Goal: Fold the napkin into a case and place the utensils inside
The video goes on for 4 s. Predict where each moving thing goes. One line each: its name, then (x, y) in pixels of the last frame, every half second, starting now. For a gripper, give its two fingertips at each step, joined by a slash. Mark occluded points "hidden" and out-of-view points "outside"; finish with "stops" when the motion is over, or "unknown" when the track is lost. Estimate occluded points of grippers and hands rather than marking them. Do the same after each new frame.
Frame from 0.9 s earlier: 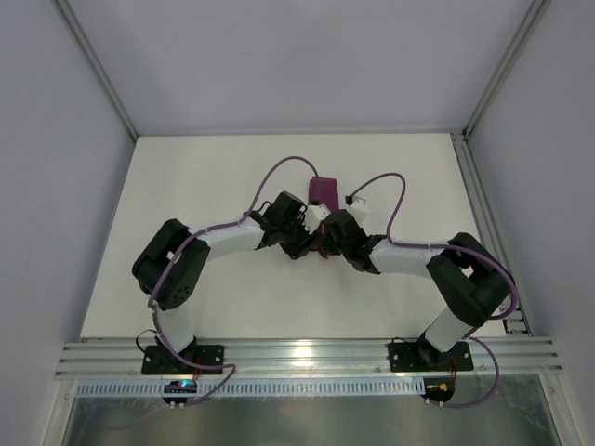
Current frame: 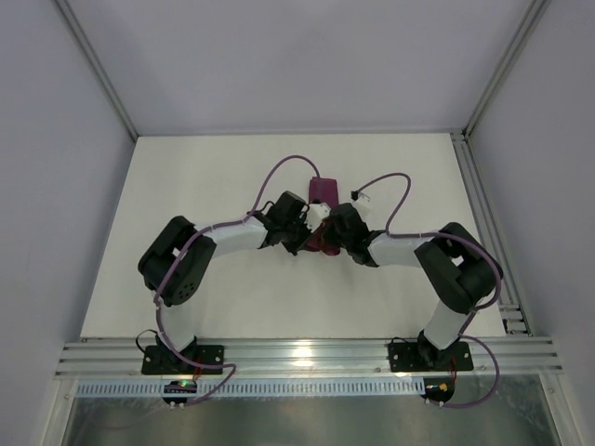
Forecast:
purple folded napkin: (324, 216) (324, 217) (324, 218) (325, 218) (326, 216) (327, 210) (330, 197) (342, 183) (354, 178)
copper spoon: (326, 231) (328, 228) (329, 228) (329, 228) (330, 225) (332, 218) (338, 204) (352, 185) (364, 180)
copper fork: (320, 226) (320, 226) (320, 227) (321, 228) (322, 225) (324, 219) (331, 206) (348, 189) (360, 183)
robot's left gripper: (305, 248)/(305, 248) (306, 249)/(306, 249) (306, 249)/(306, 249) (310, 247)/(311, 248) (306, 250)/(310, 257) (301, 241)/(306, 250) (255, 208)/(263, 214) (234, 203)/(242, 209) (220, 205)/(229, 211)
robot's right gripper: (323, 231)/(323, 231) (322, 225)/(322, 225) (322, 223)/(331, 225) (329, 223)/(339, 225) (336, 242)/(347, 245) (341, 246)/(341, 246) (359, 216)/(359, 216) (371, 188)/(371, 188) (383, 178)/(408, 177)

